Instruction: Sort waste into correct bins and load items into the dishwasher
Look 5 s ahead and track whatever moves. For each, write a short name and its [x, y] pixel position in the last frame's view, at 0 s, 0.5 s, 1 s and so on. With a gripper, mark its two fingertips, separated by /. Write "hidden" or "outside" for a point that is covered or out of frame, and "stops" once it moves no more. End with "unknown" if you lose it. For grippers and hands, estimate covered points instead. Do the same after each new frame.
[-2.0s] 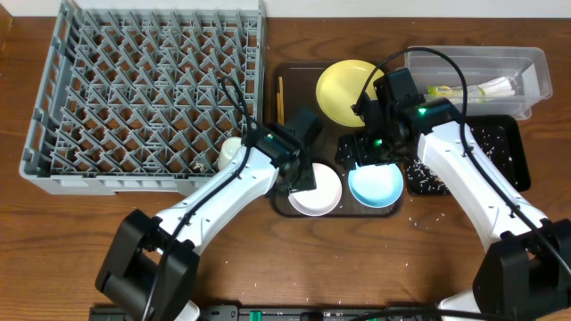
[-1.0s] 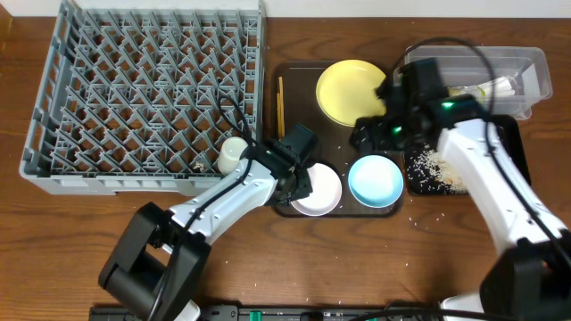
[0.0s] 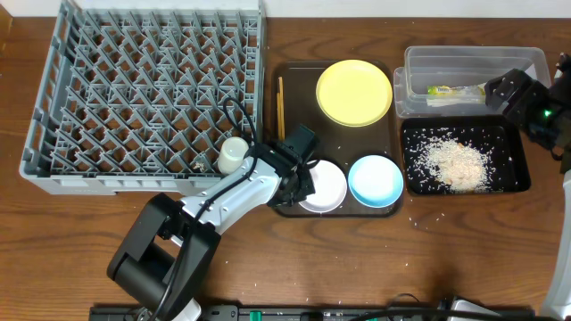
white bowl: [321, 186] [310, 169] [287, 144] [232, 87] [190, 46] [196, 69] [207, 91] [222, 98] hidden hidden hidden
robot's left gripper: [297, 193]/[298, 193] [309, 182]/[310, 182] [259, 148]/[261, 148] [185, 65]/[187, 65] [176, 47]/[177, 48] [186, 65]/[187, 66] [192, 86]/[193, 87] [207, 97]/[209, 98] [217, 112]/[239, 123] [246, 98]/[283, 106] [314, 163]/[345, 168]

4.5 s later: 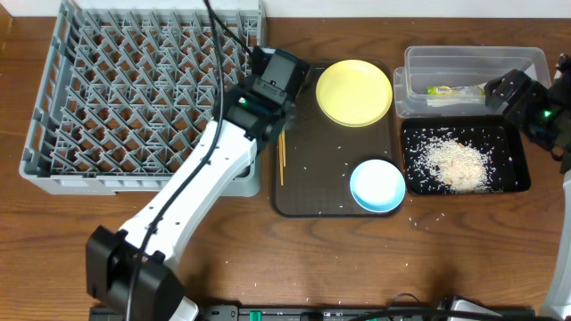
light blue bowl: [377, 185] [377, 185] [377, 185] [377, 187] [376, 190] hidden [249, 39] [231, 31] [212, 23] [220, 37] [229, 50]
robot's left gripper: [246, 98]/[283, 106] [314, 163]/[345, 168] [332, 172]/[362, 178] [346, 187]/[360, 190] [341, 187]/[342, 187] [270, 86]/[271, 86] [221, 13]/[223, 14] outside [193, 19]/[194, 19] [207, 22]/[209, 23] [206, 36]/[220, 48]

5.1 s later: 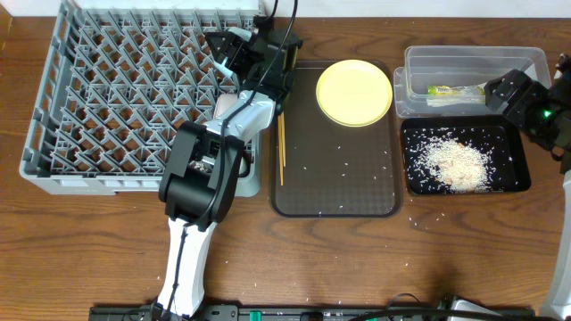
robot's left gripper: [207, 35]/[223, 48] [242, 28]/[265, 44] [271, 54]/[304, 60] [318, 97]/[343, 93] [312, 114]/[333, 107] [318, 112]/[338, 105] [320, 115]/[336, 109] [322, 113]/[337, 108] [324, 112]/[334, 108] [323, 110]/[325, 109] [309, 83]/[311, 82]

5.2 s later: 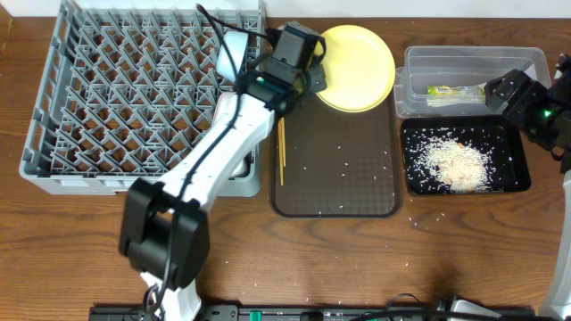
yellow plate: [352, 69] [280, 58] [205, 47] [177, 48] [181, 56] [186, 67] [189, 73] stops
robot's left gripper: [306, 70]/[308, 69] [194, 36]/[196, 36] [117, 34]/[119, 34] [122, 45]/[123, 45] [132, 46]/[133, 46] [134, 51]/[152, 53] [175, 48]/[193, 53] [154, 36]/[192, 38] [156, 102]/[201, 98] [255, 102]/[293, 102] [282, 122]/[318, 122]

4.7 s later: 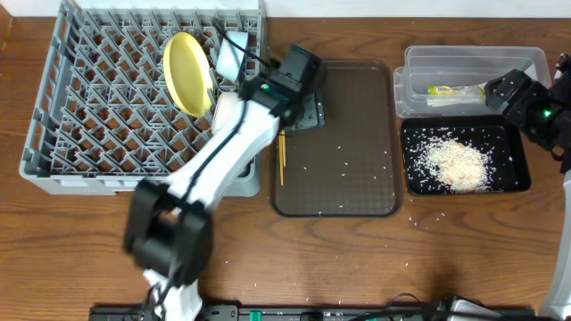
wooden chopstick: [283, 121] [283, 121] [281, 122] [280, 122] [279, 122] [279, 122] [279, 122] [284, 122] [303, 126] [299, 117] [247, 95]
robot's left gripper: [280, 112]/[314, 111] [284, 113]/[321, 115] [284, 111]/[316, 112] [283, 115]/[311, 117] [282, 114]/[310, 115] [278, 111]/[306, 112] [277, 113]/[305, 114] [279, 115]/[307, 116] [291, 122]/[307, 122] [315, 149]/[317, 149] [229, 82]/[231, 82]

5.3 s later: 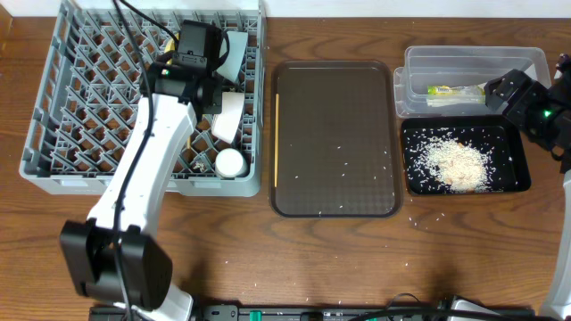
wooden chopstick: [191, 96] [207, 107] stops
wooden chopstick: [277, 140] [277, 140] [277, 140] [277, 140] [278, 140] [282, 142] [284, 143] [285, 143] [286, 143] [289, 143] [293, 143]
robot's left gripper: [189, 93]/[191, 93] [177, 95]/[203, 102] [254, 101]/[278, 104] [291, 126]/[314, 131] [272, 122]/[296, 125] [277, 126]/[301, 130] [279, 121]/[301, 124] [283, 123]/[304, 126] [287, 125]/[305, 127] [284, 127]/[302, 128] [292, 132]/[308, 131]

